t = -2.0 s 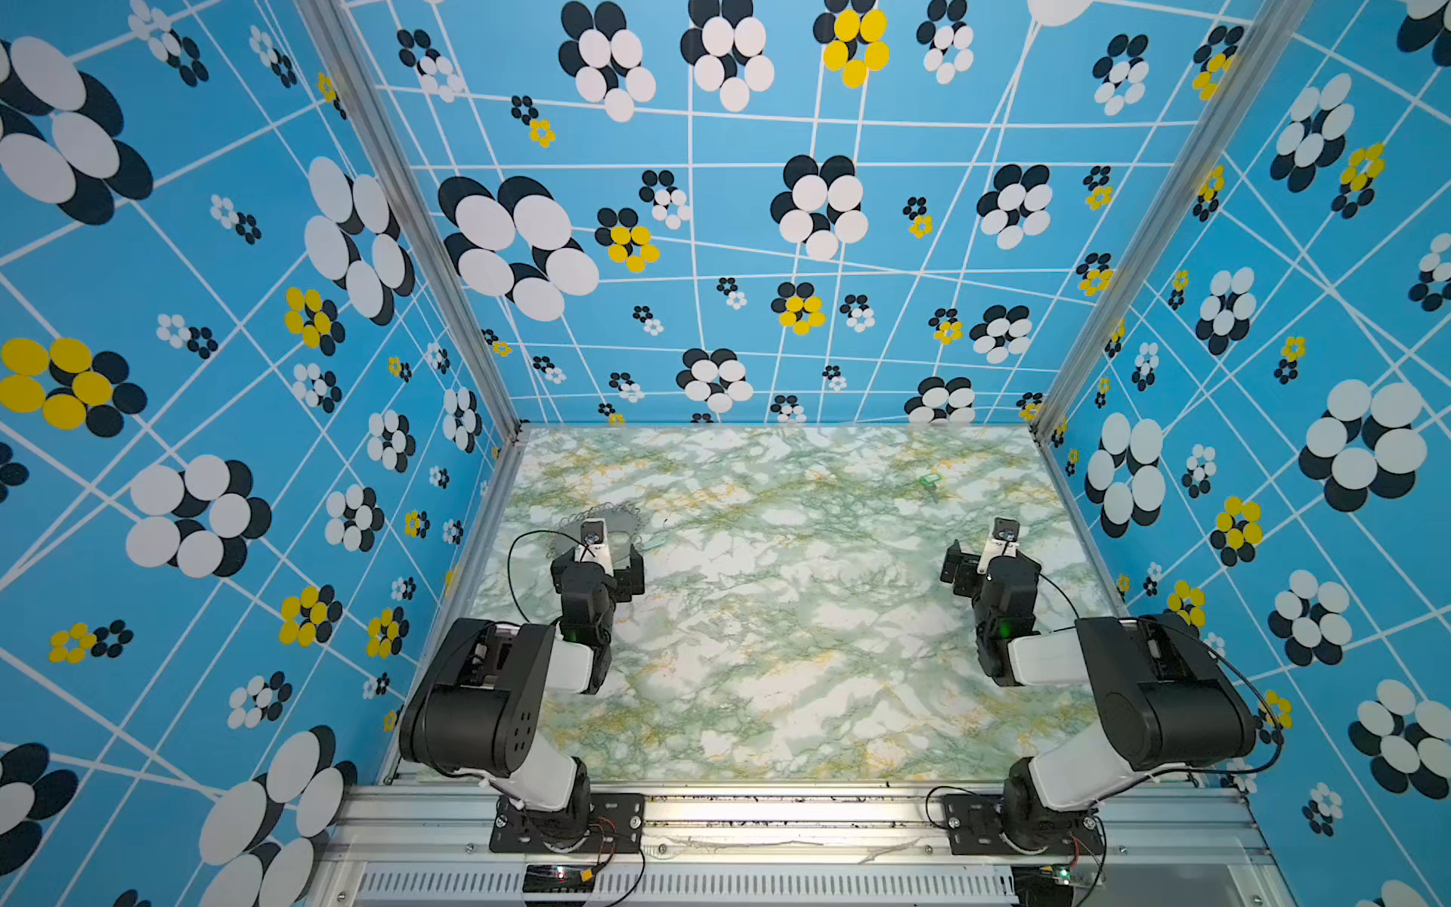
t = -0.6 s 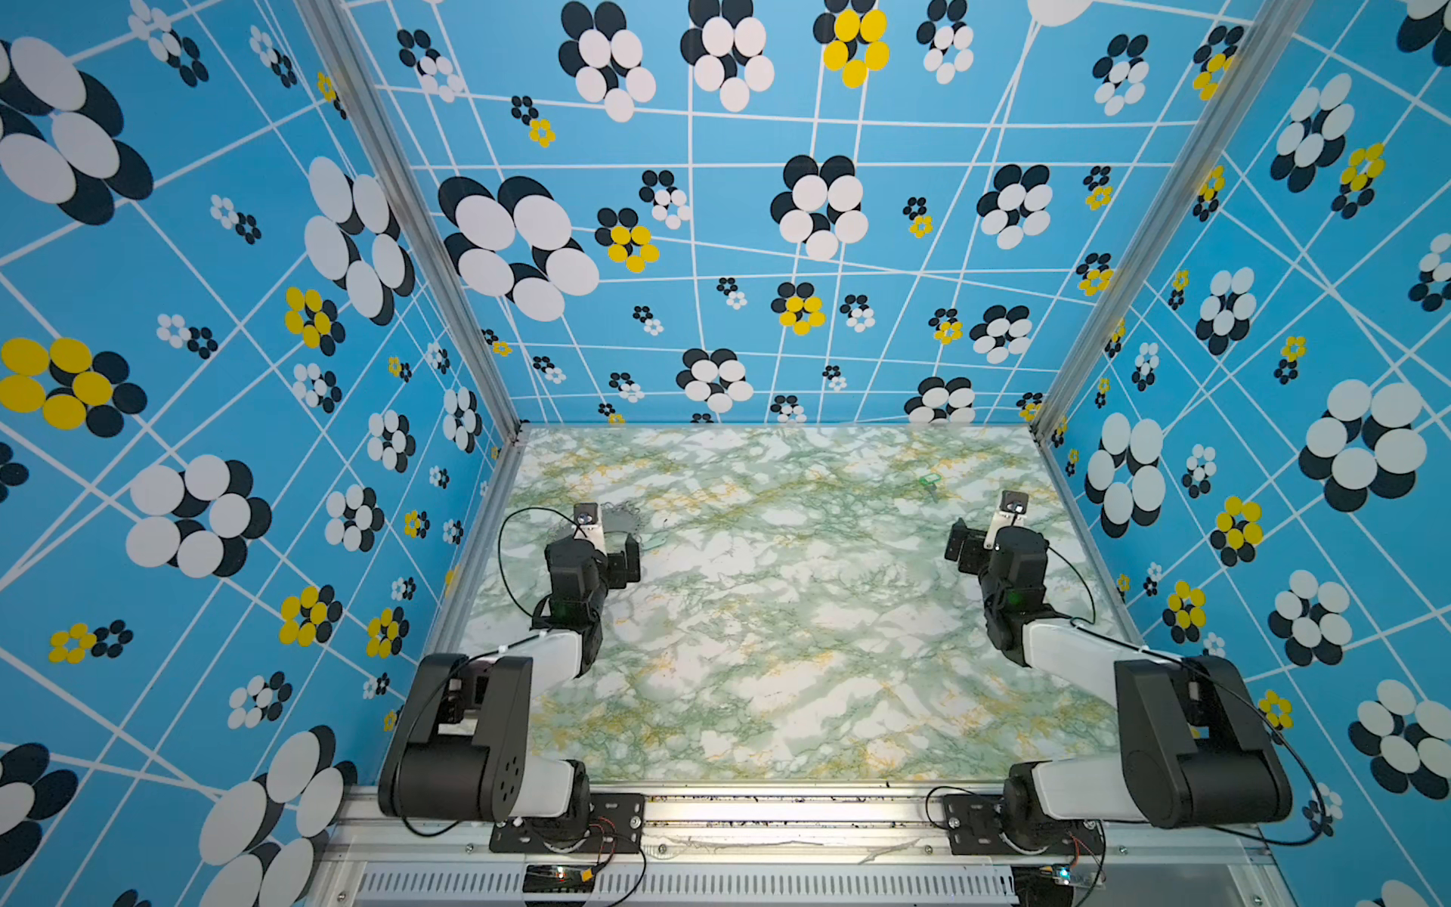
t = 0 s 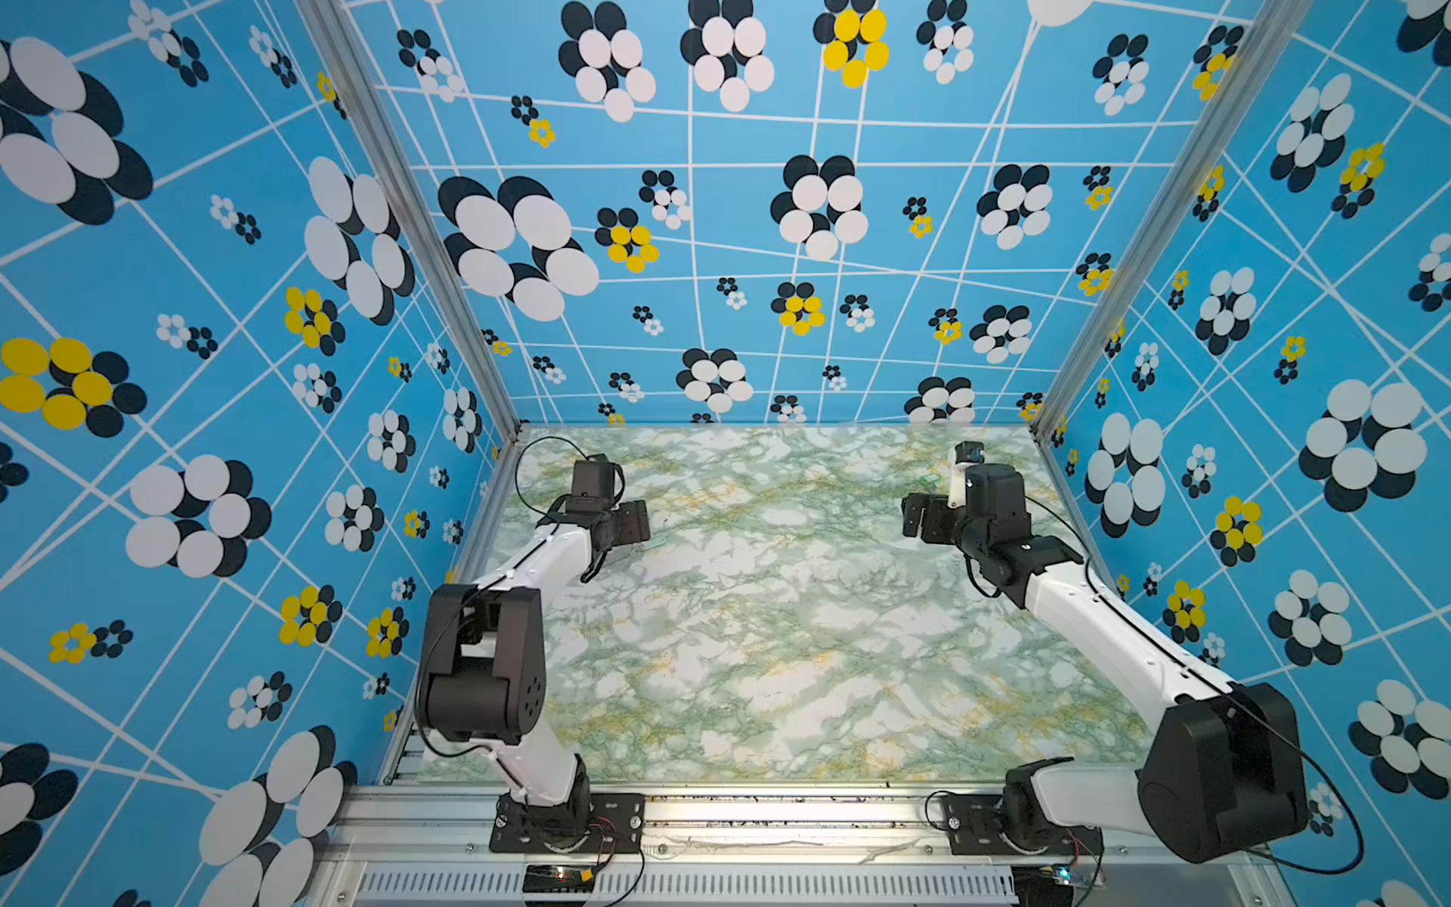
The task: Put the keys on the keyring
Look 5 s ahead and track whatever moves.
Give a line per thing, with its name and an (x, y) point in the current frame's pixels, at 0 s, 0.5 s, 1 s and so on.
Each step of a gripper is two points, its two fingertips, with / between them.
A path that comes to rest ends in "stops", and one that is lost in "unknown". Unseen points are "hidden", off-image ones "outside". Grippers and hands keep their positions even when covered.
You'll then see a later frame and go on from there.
metal plate with keyrings: (617, 528) (618, 530) (636, 545) (698, 604) (718, 659) (707, 681) (701, 694) (707, 680) (724, 646) stops
robot's left gripper: (598, 526)/(642, 520) (619, 531)/(659, 524) (633, 537)/(666, 529) (712, 590)/(743, 592) (679, 668)/(716, 673) (664, 699)/(702, 698) (643, 686)/(693, 682) (667, 636)/(713, 636) (681, 617)/(726, 617) (668, 689)/(692, 690) (678, 685)/(696, 686)
robot's right gripper: (905, 502)/(960, 506) (899, 519)/(954, 520) (903, 515)/(959, 515) (907, 521)/(964, 520) (880, 535)/(932, 530) (814, 583)/(860, 566) (814, 581)/(861, 563) (821, 570)/(870, 552) stops

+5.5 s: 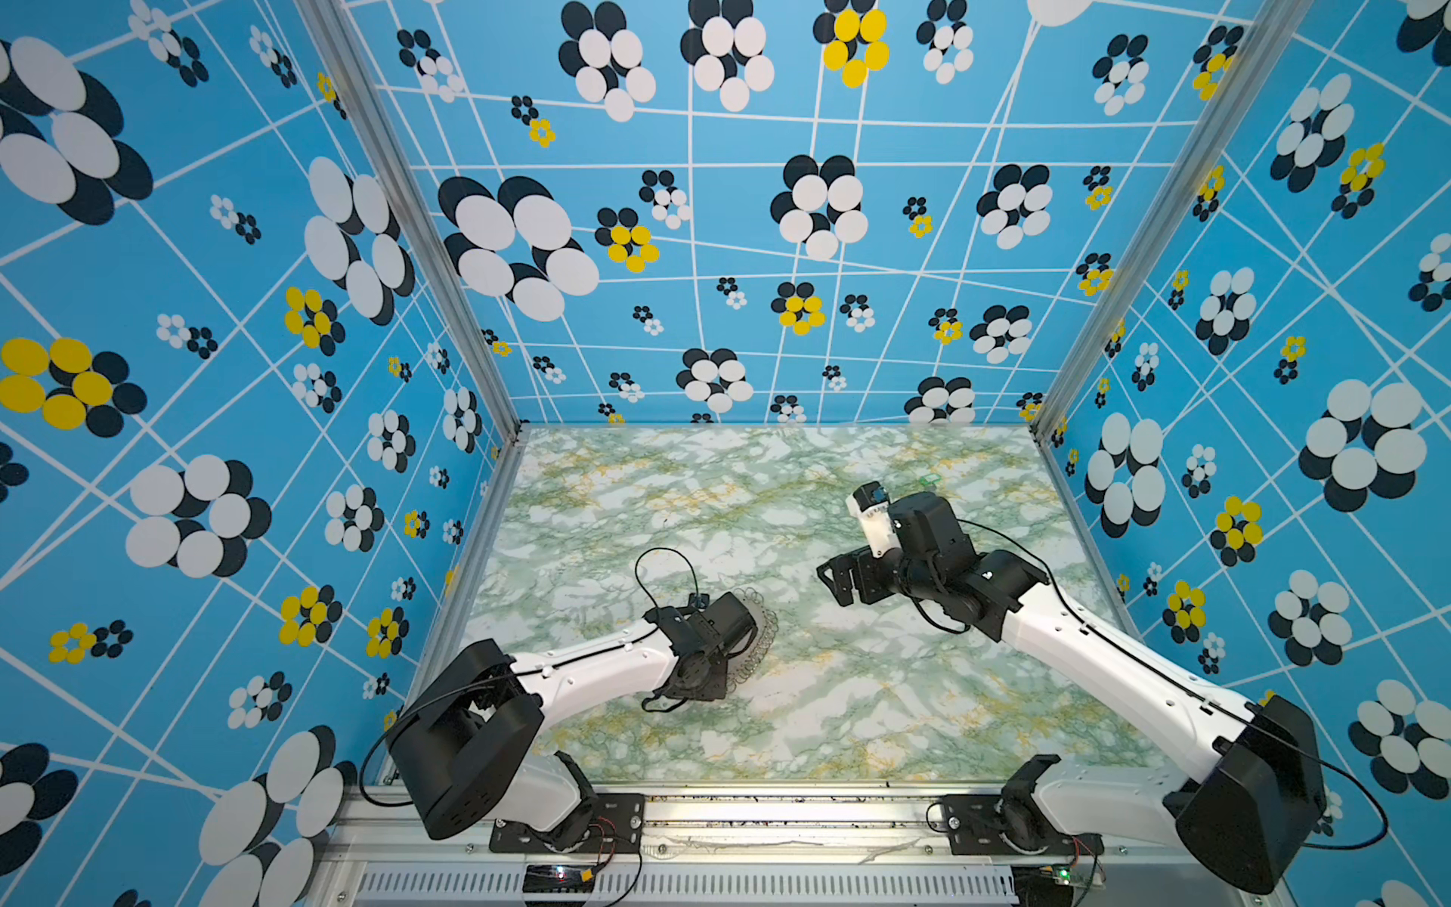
metal plate with keyrings: (732, 639) (730, 638) (730, 635) (753, 627) (809, 611) (839, 599) (837, 653) (830, 637) (834, 601) (831, 613) (846, 638)
robot's left gripper: (688, 683)/(703, 685) (693, 685)/(695, 685) (694, 669)/(695, 669) (766, 609)/(767, 610) (818, 592)/(819, 593) (836, 581)/(836, 582) (841, 587)/(841, 588) (843, 588)/(843, 589) (843, 585)/(843, 586) (824, 559)/(834, 590) (839, 572)/(846, 593)
robot's right gripper: (820, 571)/(868, 552) (820, 571)/(868, 552) (815, 571)/(862, 551) (819, 587)/(849, 541) (849, 600)/(851, 558) (848, 607)/(844, 577) (852, 598)/(848, 575) (850, 594)/(847, 578) (851, 586)/(851, 586) stops

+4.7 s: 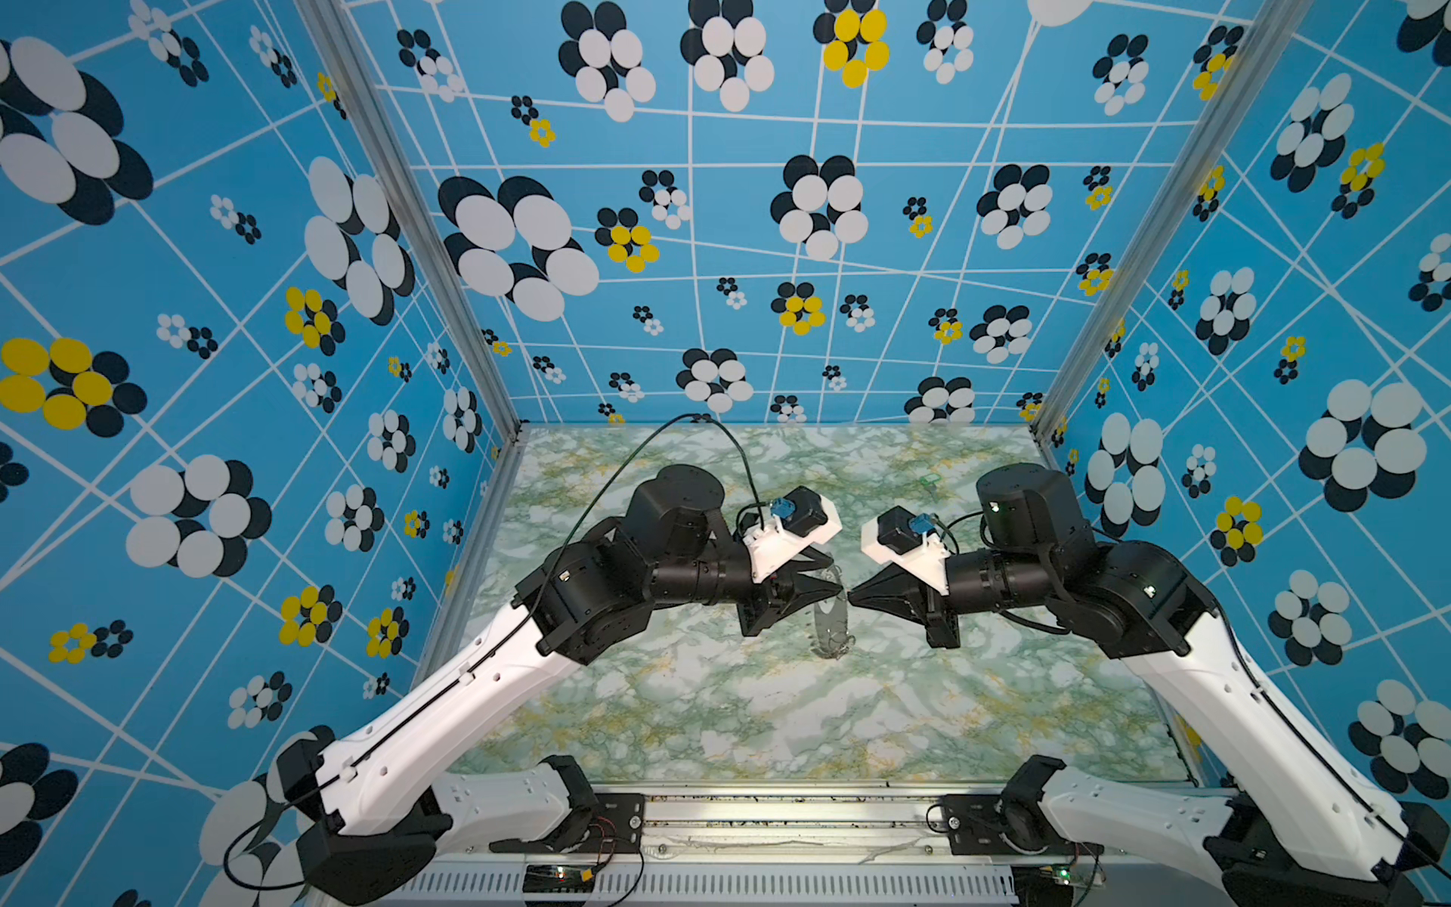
metal plate with keyrings: (830, 617) (855, 649) (846, 633) (845, 654) (832, 660) (829, 628) (807, 616) (789, 630) (787, 613) stops
robot's left gripper: (832, 565)/(840, 590) (843, 573)/(849, 592) (850, 583)/(852, 591) (852, 590)/(852, 591) (841, 594)/(841, 595) (838, 595)/(839, 596) (809, 585)/(809, 586) (790, 580)/(791, 581) stops
robot's right gripper: (850, 599)/(850, 599) (853, 596)/(853, 596) (854, 595)/(854, 595) (857, 597)/(858, 586) (880, 604)/(890, 558) (876, 532)/(905, 503) (892, 479)/(932, 485) (911, 447)/(949, 457) (904, 461)/(941, 469) (902, 471)/(938, 479) (903, 477)/(939, 485)

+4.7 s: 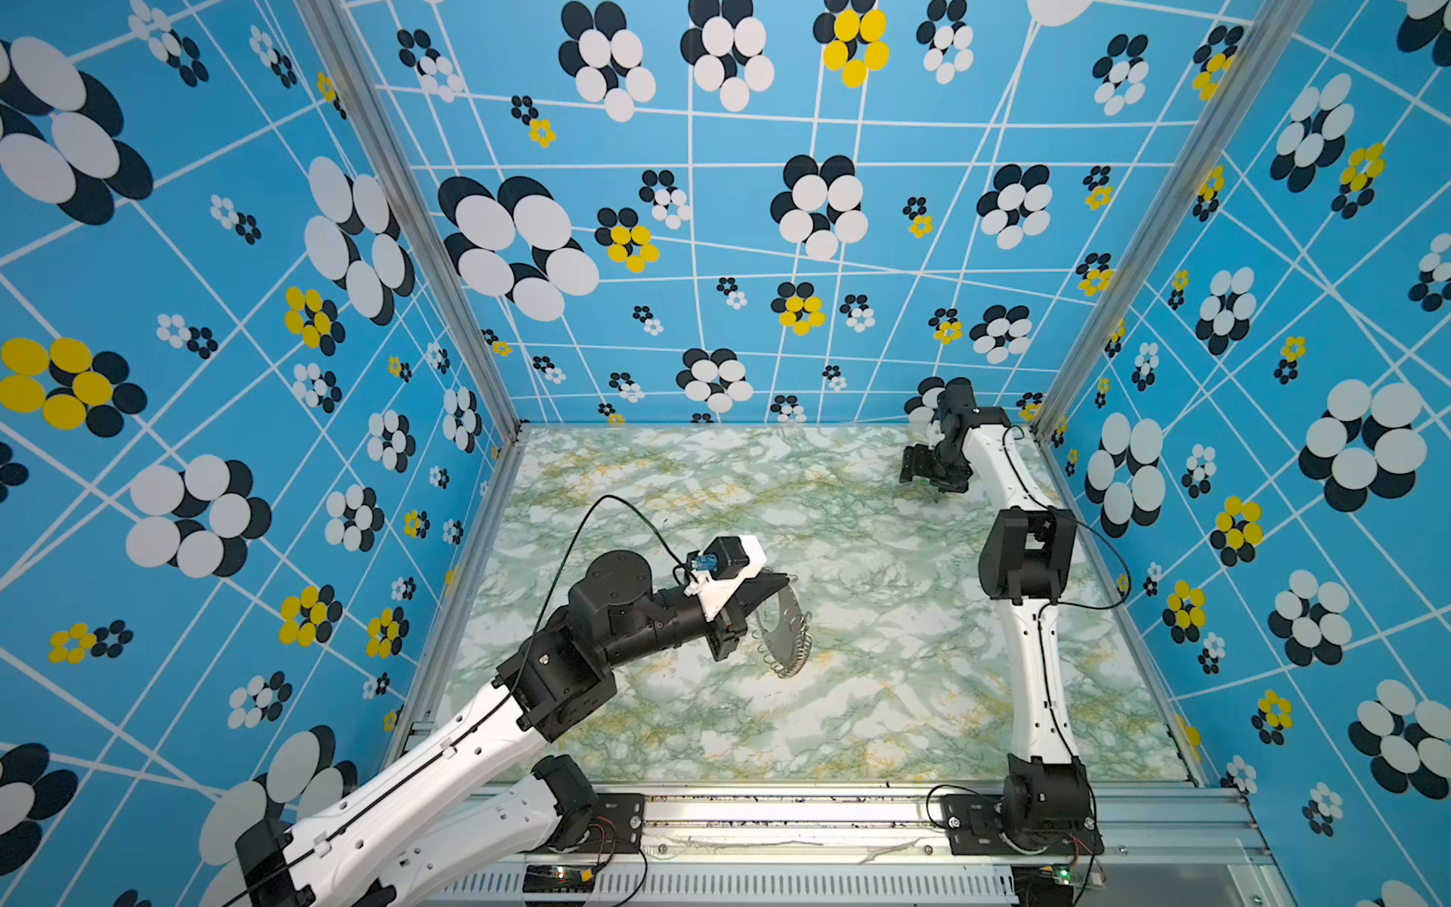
metal plate with keyrings: (782, 628) (778, 611) (781, 604) (784, 625) (775, 625) (775, 610) (762, 642) (734, 637) stops
key with green tag: (927, 483) (927, 483) hidden hidden hidden hidden hidden (771, 574) stops
robot's left gripper: (787, 579)/(787, 579) (785, 577)/(786, 578) (785, 578)/(785, 578) (779, 579)/(780, 580) (779, 580)/(779, 580) (775, 580)/(776, 581) (752, 591)/(753, 592) (734, 599)/(734, 600) stops
robot's right gripper: (903, 479)/(939, 487) (902, 475)/(937, 483) (894, 482)/(927, 488) (862, 492)/(895, 493) (831, 503)/(863, 500) (793, 536)/(823, 528) (760, 589)/(787, 574) (766, 565)/(779, 553) (764, 575)/(771, 564) stops

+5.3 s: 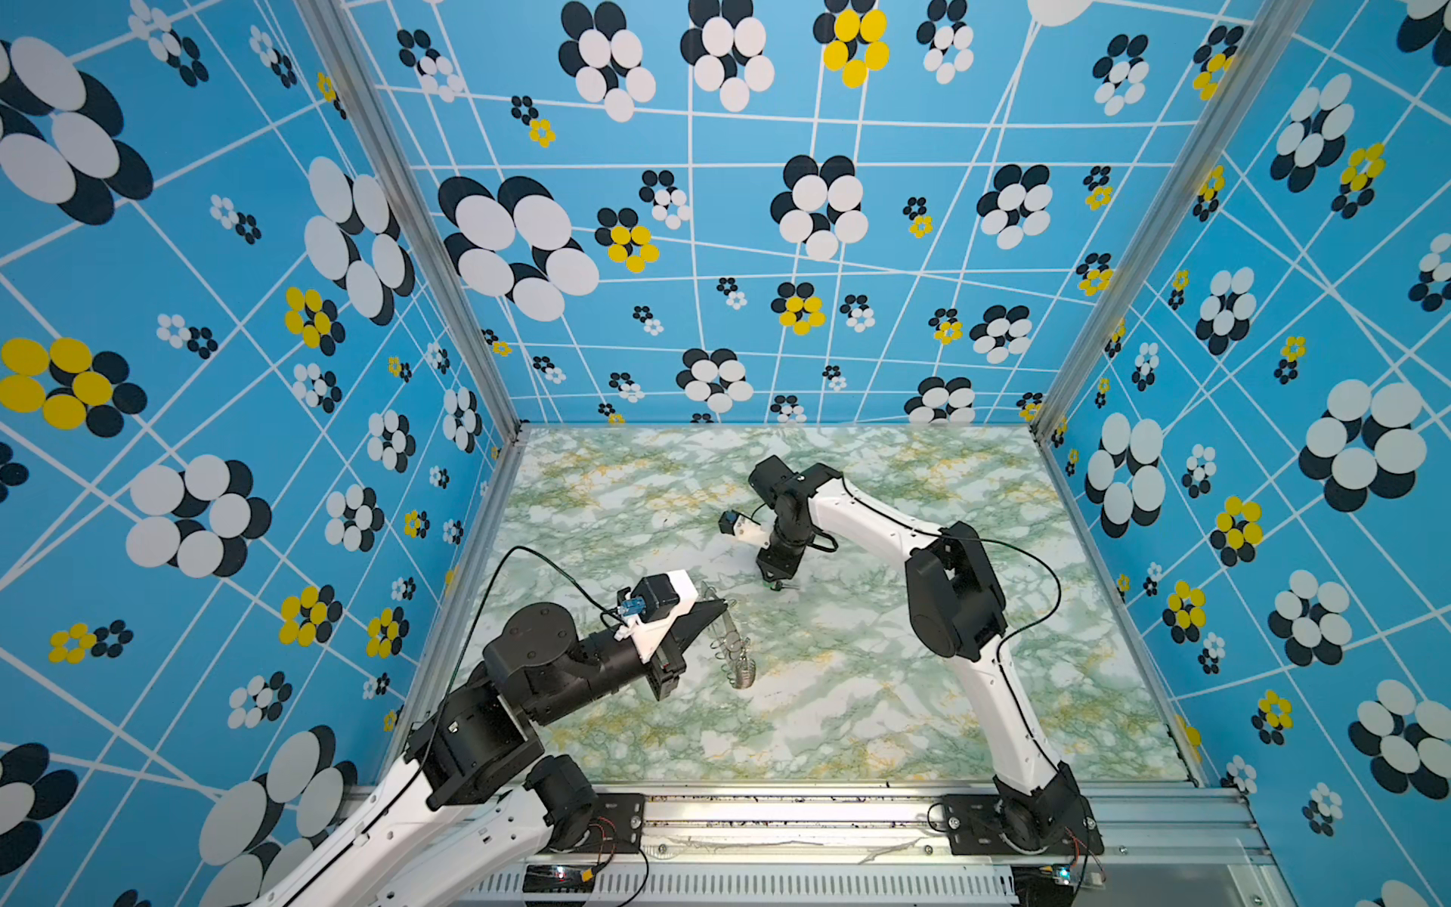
metal plate with keyrings: (730, 644) (727, 631) (730, 635) (730, 645) (740, 641) (744, 640) (743, 642) (741, 642) (749, 639) (776, 634) (814, 633)
key with green tag: (773, 585) (773, 586) (773, 587) hidden hidden (834, 658) (834, 658) (834, 658) hidden (832, 602) (855, 600)
robot's left gripper: (726, 604)/(727, 605) (726, 604)/(727, 605) (725, 605)/(726, 606) (725, 605)/(726, 606) (737, 606)/(738, 606) (740, 604)/(740, 605) (740, 604)/(740, 605) (740, 604)/(740, 605) (744, 603)/(744, 604) (775, 597)/(776, 598) (817, 604)/(817, 605)
robot's right gripper: (766, 578)/(771, 569) (769, 583)/(772, 576) (770, 583)/(770, 583) (786, 572)/(786, 572) (825, 647)/(825, 647) (827, 645)/(834, 641) (830, 652)/(837, 648) (827, 642)/(827, 642) (823, 620)/(823, 620) (835, 583)/(835, 583) (869, 591)/(869, 591)

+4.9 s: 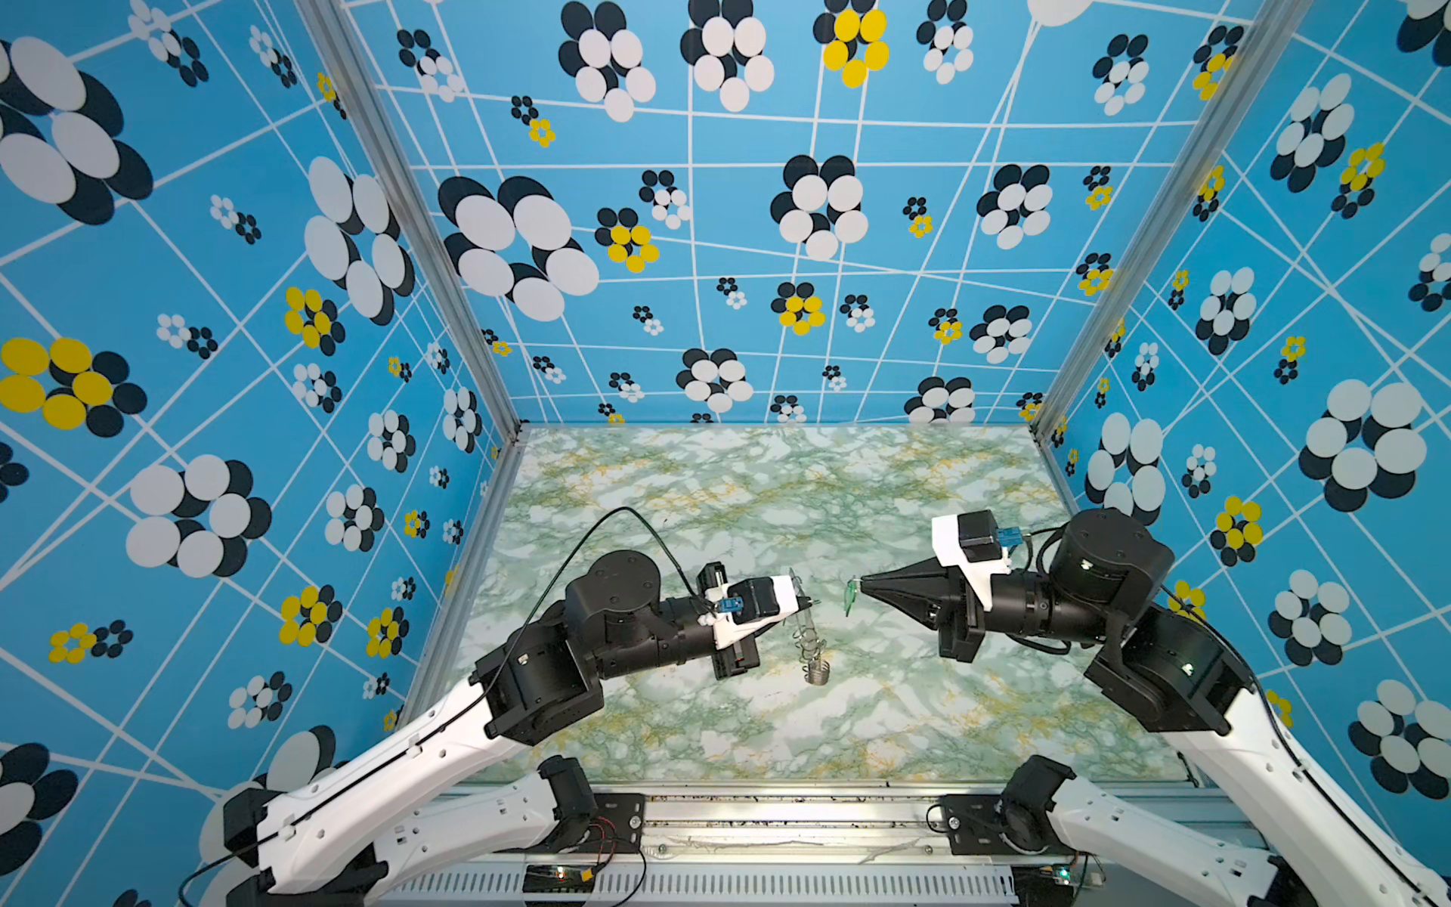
metal plate with keyrings: (809, 633) (834, 633) (834, 631) (841, 635) stops
key with green tag: (850, 594) (873, 624) (877, 620) (876, 615) (870, 617) stops
robot's left gripper: (810, 603)/(810, 603) (841, 600)/(841, 600) (849, 603)/(849, 604) (851, 607)/(851, 608) (851, 607)/(851, 608) (851, 607)/(851, 608) (850, 605)/(850, 606) (850, 604)/(850, 605) stops
robot's right gripper: (862, 585)/(862, 585) (883, 609)/(883, 609) (889, 610)/(889, 610) (886, 602)/(886, 602) (881, 604)/(881, 604) stops

